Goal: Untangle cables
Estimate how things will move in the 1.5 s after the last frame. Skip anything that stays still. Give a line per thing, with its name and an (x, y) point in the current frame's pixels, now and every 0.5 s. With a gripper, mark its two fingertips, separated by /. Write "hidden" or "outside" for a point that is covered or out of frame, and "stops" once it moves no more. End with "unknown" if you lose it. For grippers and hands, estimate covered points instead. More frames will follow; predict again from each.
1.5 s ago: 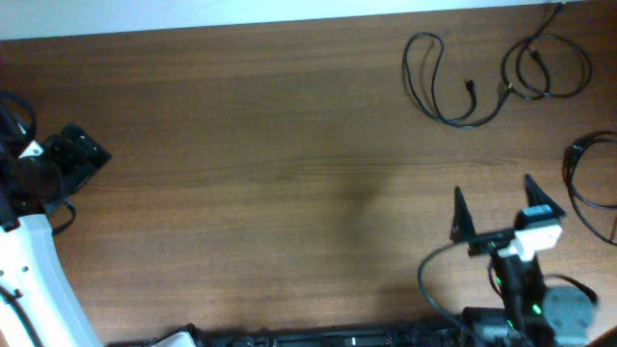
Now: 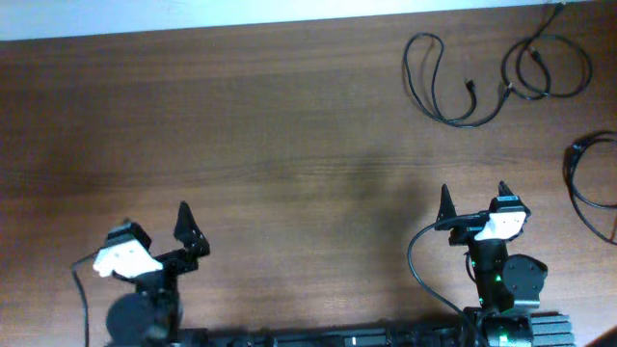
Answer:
robot's left gripper: (128, 218)/(181, 200) (158, 207)/(211, 203) stops

